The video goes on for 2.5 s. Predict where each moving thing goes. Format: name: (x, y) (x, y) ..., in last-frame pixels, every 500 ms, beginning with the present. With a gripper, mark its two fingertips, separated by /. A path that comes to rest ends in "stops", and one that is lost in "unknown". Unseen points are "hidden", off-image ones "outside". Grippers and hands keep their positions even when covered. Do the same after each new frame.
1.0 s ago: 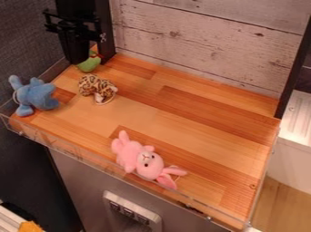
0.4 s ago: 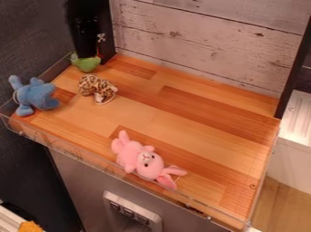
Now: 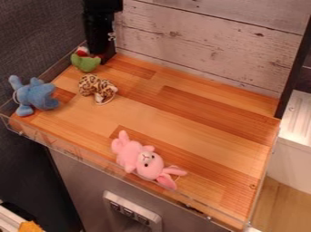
leopard plush toy: (97, 89) (97, 89) (94, 89) (91, 95) (92, 92) (93, 90)
black robot gripper: (99, 54)/(94, 46) (113, 72)/(96, 64) (115, 91)/(95, 77) (112, 99)/(98, 88) (113, 96)/(102, 87) (114, 93)/(105, 87)

